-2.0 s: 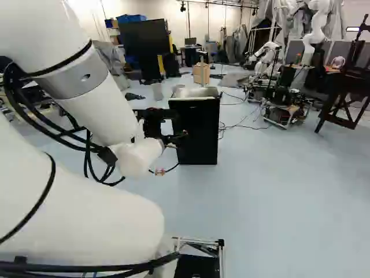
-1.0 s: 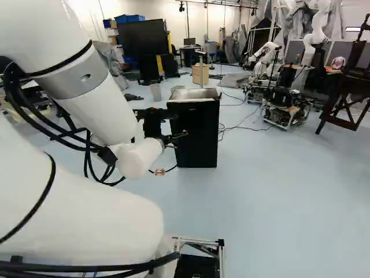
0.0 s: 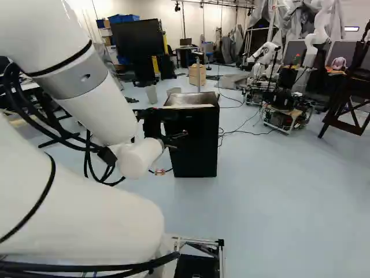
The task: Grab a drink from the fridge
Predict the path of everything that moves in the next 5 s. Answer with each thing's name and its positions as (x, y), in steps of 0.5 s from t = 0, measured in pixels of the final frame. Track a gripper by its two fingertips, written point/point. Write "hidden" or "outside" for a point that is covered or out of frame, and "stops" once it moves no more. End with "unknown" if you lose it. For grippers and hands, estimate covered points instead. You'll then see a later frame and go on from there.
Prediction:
black mini fridge door: (193, 141) (193, 145) (196, 150) (201, 153) (211, 156) (217, 158) (219, 158) stops

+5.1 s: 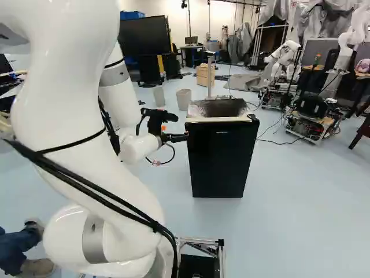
black gripper with orange fingertips: (165, 127)/(188, 133) (168, 128)/(189, 134) (172, 127)/(191, 134) (175, 124)/(192, 133) (175, 123)/(191, 133) (176, 123)/(190, 135) (178, 122)/(189, 135) (180, 122)/(190, 136) (181, 122)/(191, 136) (183, 122)/(193, 136) (187, 123)/(196, 137)

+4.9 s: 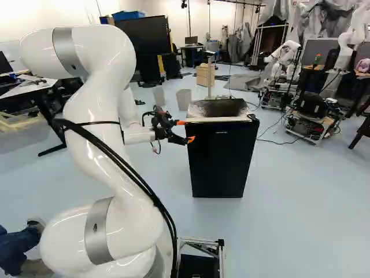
black mini fridge door: (220, 158) (221, 160) (222, 166) (225, 171) (227, 174) (229, 176) (233, 180) (238, 183) (244, 185) (254, 187) (263, 187)
black gripper with orange fingertips: (186, 123)/(195, 137) (189, 124)/(198, 139) (192, 129)/(202, 144) (197, 135)/(207, 151) (203, 141)/(213, 159) (211, 148)/(220, 168) (221, 155)/(228, 178) (232, 161)/(239, 188) (247, 166)/(251, 196) (265, 171)/(266, 204) (284, 174)/(280, 208)

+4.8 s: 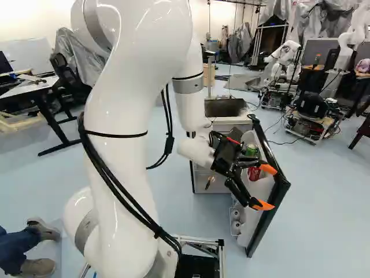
black mini fridge door: (260, 187) (267, 186) (274, 186) (279, 185) stops
black gripper with orange fingertips: (277, 173)/(275, 207) (295, 175)/(289, 209) (314, 177)/(304, 211) (332, 179)/(319, 213) (330, 177)/(322, 213) (313, 166)/(321, 201) (290, 154)/(307, 186) (265, 145)/(288, 171) (243, 139)/(271, 157) (230, 139)/(259, 153) (220, 142)/(250, 152)

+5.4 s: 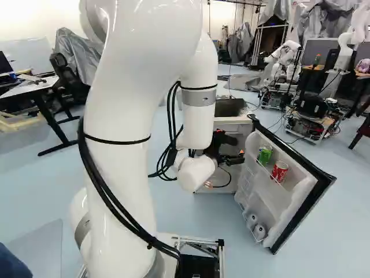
black gripper with orange fingertips: (212, 144)/(242, 152) (206, 147)/(235, 154) (202, 150)/(229, 155) (200, 152)/(226, 156) (199, 154)/(224, 157) (200, 155)/(223, 158) (200, 155)/(222, 158) (200, 154)/(221, 156) (200, 153)/(220, 155) (200, 151)/(219, 153) (199, 150)/(217, 151)

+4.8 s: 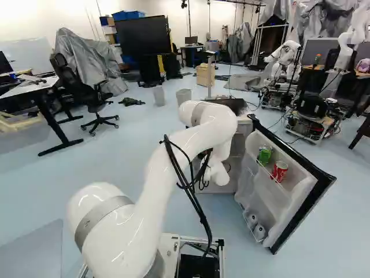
black gripper with orange fingertips: (199, 150)/(217, 152) (199, 149)/(216, 150) (199, 148)/(214, 149) (201, 148)/(211, 149) (203, 148)/(210, 149) (203, 146)/(210, 147) (203, 146)/(210, 147) (202, 147)/(209, 147) (201, 147)/(209, 147) stops

